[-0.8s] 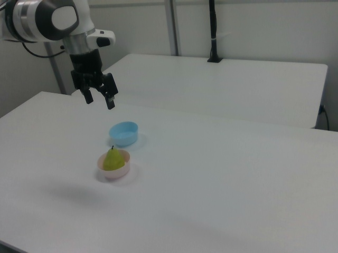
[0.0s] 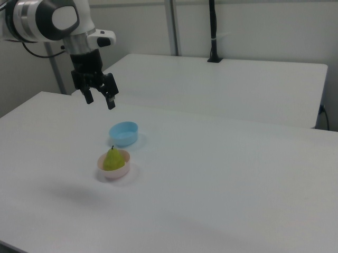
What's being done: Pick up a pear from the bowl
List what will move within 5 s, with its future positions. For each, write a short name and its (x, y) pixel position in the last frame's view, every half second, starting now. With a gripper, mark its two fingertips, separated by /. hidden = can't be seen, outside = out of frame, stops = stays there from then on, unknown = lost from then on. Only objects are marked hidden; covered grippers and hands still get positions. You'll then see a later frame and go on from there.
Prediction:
gripper: (112, 108)/(92, 103) (115, 106)/(95, 101) (117, 105)/(97, 100) (117, 105)/(96, 100) (115, 107)/(94, 103) (115, 118)/(92, 115) (116, 134)/(93, 132) (118, 147)/(96, 145) (121, 155)/(100, 153) (123, 159)/(103, 158) (120, 162)/(105, 161)

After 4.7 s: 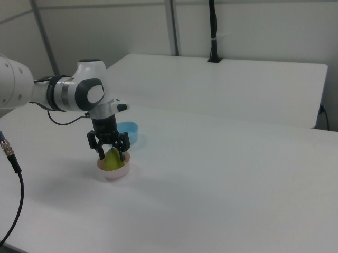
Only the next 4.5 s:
green pear: (114, 161) (112, 154) (110, 148) (119, 145) (148, 148) (167, 162) (175, 175) (175, 177) stops
gripper: (123, 160)/(104, 159) (120, 162)/(105, 162) (120, 158)/(105, 158) (117, 138)/(102, 138) (152, 139)/(135, 137) (179, 167)/(163, 164) (184, 177)/(168, 174) (187, 168)/(164, 164) (145, 133)/(123, 130) (112, 114)/(91, 111)

